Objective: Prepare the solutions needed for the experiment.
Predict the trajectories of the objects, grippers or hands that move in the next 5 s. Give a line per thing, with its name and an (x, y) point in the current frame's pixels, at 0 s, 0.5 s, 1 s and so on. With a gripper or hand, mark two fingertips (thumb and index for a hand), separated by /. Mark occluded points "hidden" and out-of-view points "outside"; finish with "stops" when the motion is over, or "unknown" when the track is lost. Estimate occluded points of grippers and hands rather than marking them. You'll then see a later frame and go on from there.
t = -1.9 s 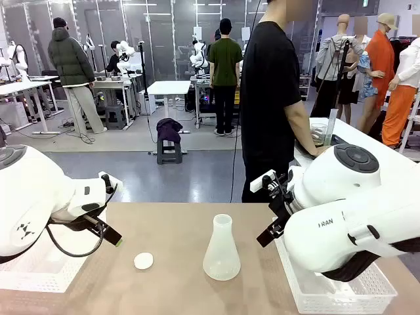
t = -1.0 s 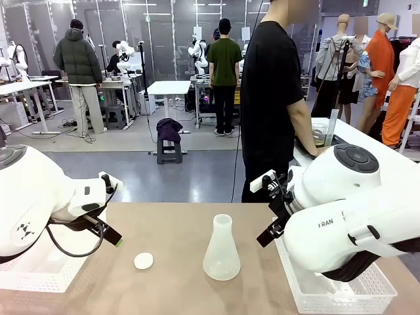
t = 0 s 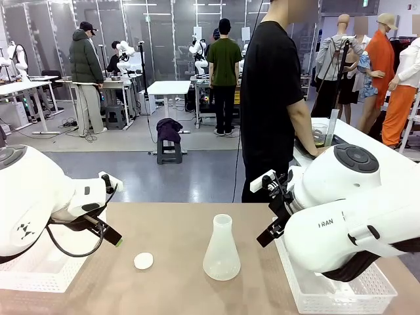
plastic graduated cylinder: (330, 132) (330, 132) (330, 132) (330, 132) (330, 132) (330, 132) (325, 128) (299, 122) (253, 126) (216, 133) (182, 139)
clear plastic beaker: (318, 135) (318, 135) (318, 135) (318, 135) (317, 135) (316, 134) (316, 133) (310, 129) (280, 134) (251, 141) (222, 148)
hand on the left: (329, 148)/(333, 152) (329, 148)/(333, 152) (329, 147)/(333, 151) (329, 145)/(334, 149) (330, 140)/(335, 145) (330, 135)/(335, 139) (326, 130)/(330, 135) (300, 125)/(303, 130) (256, 129)/(257, 137) (220, 135)/(219, 143) (187, 142)/(183, 150)
hand on the right: (311, 131)/(320, 137) (311, 131)/(320, 137) (311, 131)/(320, 137) (310, 131)/(318, 136) (308, 129)/(315, 135) (307, 127)/(314, 125) (308, 125)/(319, 125) (303, 119)/(312, 123) (283, 122)/(289, 133) (257, 127)/(262, 137) (229, 133)/(234, 140)
robot's left gripper: (117, 242)/(97, 228) (117, 242)/(97, 228) (121, 239)/(100, 227) (116, 222)/(97, 222) (119, 226)/(99, 224) (127, 220)/(109, 230) (120, 194)/(116, 216) (95, 185)/(103, 211) (83, 188)/(93, 215) stops
robot's right gripper: (284, 225)/(261, 243) (284, 225)/(261, 243) (286, 218)/(262, 233) (283, 204)/(258, 206) (281, 210)/(255, 214) (267, 207)/(244, 202) (268, 200)/(255, 185) (267, 193)/(262, 175) (268, 192)/(265, 174) (266, 197)/(261, 181) (290, 205)/(274, 200)

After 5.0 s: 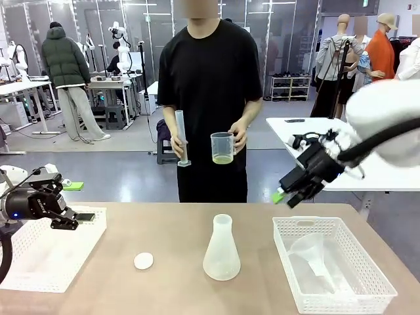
plastic graduated cylinder: (182, 139) (182, 154) (177, 165) (167, 170) (165, 171) (163, 172) (168, 171) (172, 171) (173, 171) stops
clear plastic beaker: (222, 148) (229, 169) (229, 183) (220, 186) (220, 185) (219, 184) (219, 185) stops
hand on the left: (187, 142)/(183, 150) (188, 158)/(183, 163) (184, 169)/(178, 173) (174, 173)/(168, 178) (172, 174)/(166, 179) (170, 174)/(165, 181) (176, 174)/(171, 180) (179, 173)/(175, 180) stops
hand on the right: (229, 133)/(234, 140) (236, 151)/(242, 159) (236, 163)/(244, 172) (227, 164)/(236, 173) (225, 163)/(234, 172) (223, 162)/(232, 171) (226, 165)/(233, 174) (230, 166)/(237, 176) stops
robot's right gripper: (290, 205)/(274, 200) (294, 204)/(279, 200) (303, 211)/(289, 212) (308, 201)/(299, 216) (310, 205)/(303, 220) (298, 200)/(309, 219) (298, 200)/(309, 220) (309, 216)/(320, 231) (306, 229)/(319, 242) (305, 235)/(321, 247) (308, 240)/(317, 246)

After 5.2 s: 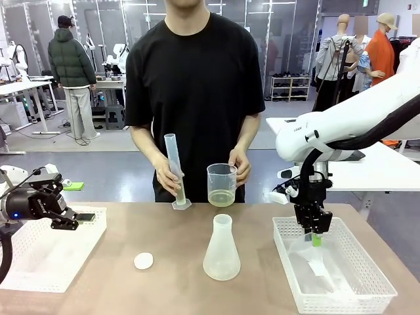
translucent plastic funnel: (311, 255) (309, 248) (308, 242) (307, 215) (303, 184) (299, 174) (286, 173) (271, 173) (256, 173) (240, 177) (225, 180)
robot's right gripper: (310, 242)/(315, 245) (313, 242)/(314, 242) (313, 235)/(314, 236) (311, 208)/(312, 209) (307, 179)/(308, 181) (306, 173)/(307, 174) (306, 175)/(307, 176) (304, 174)/(305, 176) (258, 174)/(259, 176) (228, 178)/(229, 180) (227, 183)/(228, 185)

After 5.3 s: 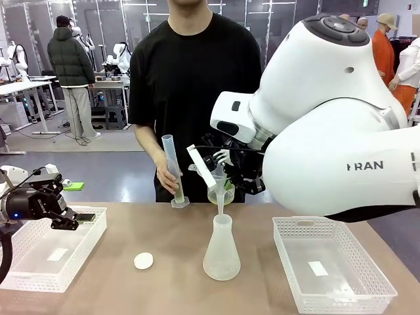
translucent plastic funnel: (216, 182) (217, 187) (218, 192) (219, 199) (220, 206) (221, 208) stops
clear plastic beaker: (222, 184) (222, 185) (222, 185) (223, 185) (224, 186) (224, 186) (224, 186) (224, 186) (225, 186) (227, 184) (236, 181)
robot's right gripper: (225, 185)/(226, 187) (224, 190)/(225, 192) (224, 195)/(225, 197) (225, 202)/(226, 204) (227, 212)/(228, 214) (224, 212)/(228, 221) (221, 208)/(235, 234) (222, 208)/(237, 236) (222, 208)/(237, 236) (226, 198)/(241, 227) (247, 183)/(254, 214)

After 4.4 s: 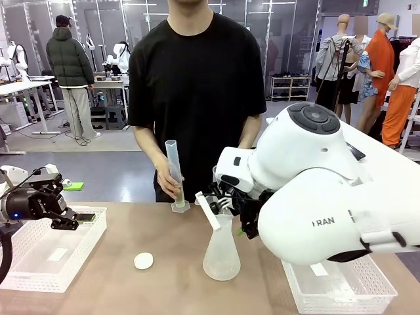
plastic graduated cylinder: (176, 176) (178, 176) (181, 176) (183, 176) (183, 176) (183, 176) (182, 175) (182, 174) (182, 172) (183, 170) (185, 168)
clear plastic beaker: (226, 185) (234, 182) (242, 178) (248, 177) (249, 177) (250, 177) (252, 177) (253, 176) (253, 174) (253, 173) (250, 171)
hand on the left: (184, 179)/(179, 186) (182, 175)/(178, 185) (181, 171)/(177, 183) (180, 168)/(177, 180) (180, 168)/(176, 181) (180, 167)/(175, 181) (179, 166)/(175, 180) (180, 164)/(176, 179) (180, 162)/(176, 177) (182, 161)/(178, 176) (183, 157)/(178, 172)
hand on the right: outside outside outside (249, 152)/(257, 156) (246, 153)/(255, 156) (243, 154)/(253, 157) (241, 154)/(252, 156) (240, 154)/(251, 155) (238, 152)/(249, 154) (234, 153)/(244, 155) (224, 154)/(233, 155)
robot's right gripper: (224, 203)/(239, 232) (240, 183)/(250, 214) (276, 184)/(272, 205) (286, 186)/(277, 203) (286, 188)/(277, 201) (294, 197)/(285, 185) (297, 197)/(292, 176) (301, 201)/(298, 178) stops

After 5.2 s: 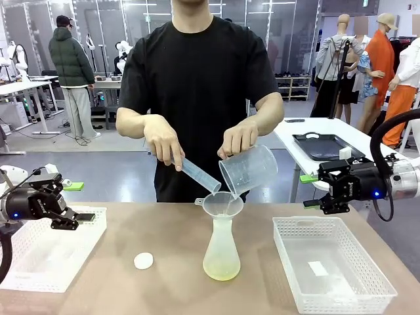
plastic graduated cylinder: (186, 167) (188, 166) (187, 167) (176, 169) (167, 171) (164, 171) (185, 169) (233, 174) (287, 204) (295, 214) (295, 214)
clear plastic beaker: (249, 170) (248, 171) (250, 171) (247, 172) (240, 185) (244, 178) (263, 179) (301, 194) (326, 224) (328, 235) (328, 235)
hand on the left: (184, 156)/(178, 171) (185, 154)/(180, 169) (184, 156)/(179, 171) (177, 163)/(176, 179) (174, 172)/(173, 185) (171, 172)/(169, 183) (187, 169)/(189, 178) (232, 173)/(237, 183) (288, 199)/(289, 213) (293, 209)/(298, 217) (227, 180)/(222, 188)
hand on the right: (220, 154)/(228, 155) (219, 156)/(226, 156) (222, 154)/(231, 154) (249, 148)/(256, 153) (246, 163)/(252, 172) (244, 156)/(254, 162) (262, 157)/(272, 160) (294, 171)/(306, 173) (319, 199)/(333, 203) (320, 208)/(335, 211) (293, 182)/(308, 186)
robot's left gripper: (83, 189)/(93, 216) (83, 189)/(93, 216) (83, 189)/(93, 216) (83, 189)/(93, 216) (83, 189)/(93, 216) (83, 189)/(93, 216) (89, 180)/(99, 206) (109, 161)/(123, 181) (113, 166)/(127, 182) (106, 176)/(117, 193) (96, 185)/(107, 203)

